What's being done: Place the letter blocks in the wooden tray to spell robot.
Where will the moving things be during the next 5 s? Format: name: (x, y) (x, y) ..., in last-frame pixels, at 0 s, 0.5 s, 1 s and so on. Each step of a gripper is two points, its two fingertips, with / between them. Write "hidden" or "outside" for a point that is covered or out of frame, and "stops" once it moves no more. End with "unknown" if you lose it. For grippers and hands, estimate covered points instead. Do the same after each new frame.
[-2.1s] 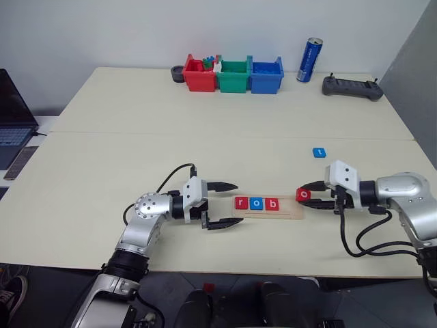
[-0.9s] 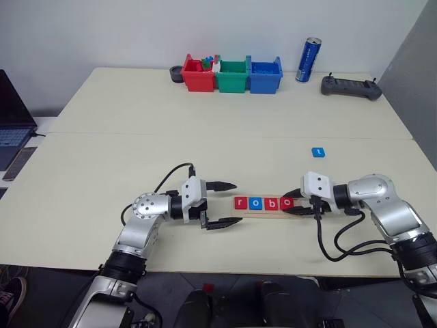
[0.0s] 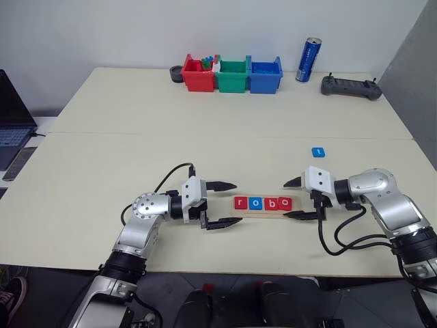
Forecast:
left gripper: (237, 187)/(242, 219) (237, 186)/(242, 218) (237, 186)/(242, 218) (237, 186)/(242, 218) (233, 178)/(241, 210) (231, 179)/(240, 210) (230, 180)/(239, 211) (230, 180)/(238, 211) (224, 180)/(232, 212) (205, 184)/(215, 213) (199, 188)/(210, 217)
right gripper: (283, 186)/(283, 215) (285, 186)/(285, 205) (281, 191)/(282, 198) (276, 194)/(277, 196) (289, 198)/(290, 200) (292, 200)/(293, 202) (291, 203)/(292, 205) (288, 202)/(288, 204) (286, 199)/(286, 201) (287, 202)/(287, 204) (289, 202)/(290, 203)

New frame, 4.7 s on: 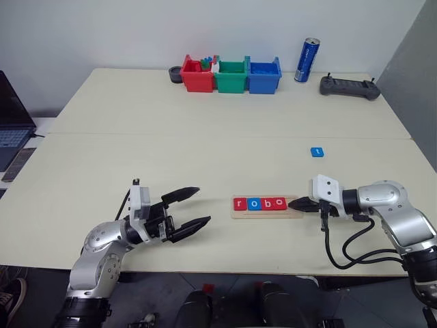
blue letter t block: (317, 152) (317, 152) (317, 152) (317, 152) (317, 152) (318, 152) (315, 151) (314, 151) (325, 157) (337, 176) (335, 208)
right gripper: (287, 204)/(288, 206) (290, 200)/(291, 202) (292, 198)/(293, 199) (293, 196)/(293, 197) (297, 183)/(300, 183) (307, 156)/(316, 152) (306, 153)/(324, 148) (307, 153)/(321, 149) (319, 159)/(332, 155) (330, 178)/(344, 175) (328, 209)/(344, 207)

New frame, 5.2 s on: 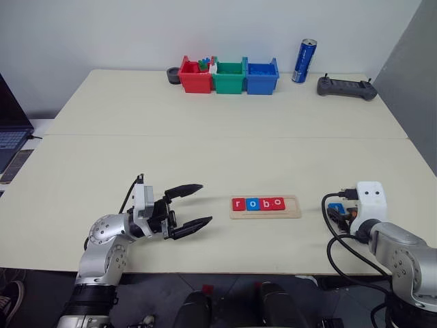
blue letter t block: (336, 209) (337, 210) (336, 209) (337, 209) (335, 205) (316, 203) (296, 200) (295, 202) stops
right gripper: (327, 210)/(345, 207) (318, 187)/(341, 174) (335, 192)/(339, 213) (335, 198)/(334, 221) (331, 198)/(331, 213) (312, 196)/(312, 210) (292, 193)/(293, 208) (291, 195)/(292, 210) (290, 189)/(292, 216) (303, 193)/(304, 205) (306, 200)/(306, 202)

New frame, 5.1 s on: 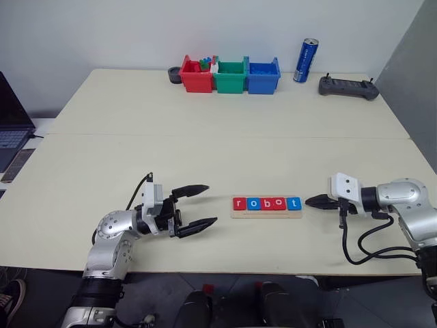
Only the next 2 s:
right gripper: (305, 201)/(305, 203) (296, 202)/(297, 204) (302, 193)/(301, 205) (310, 193)/(307, 223) (311, 191)/(308, 221)

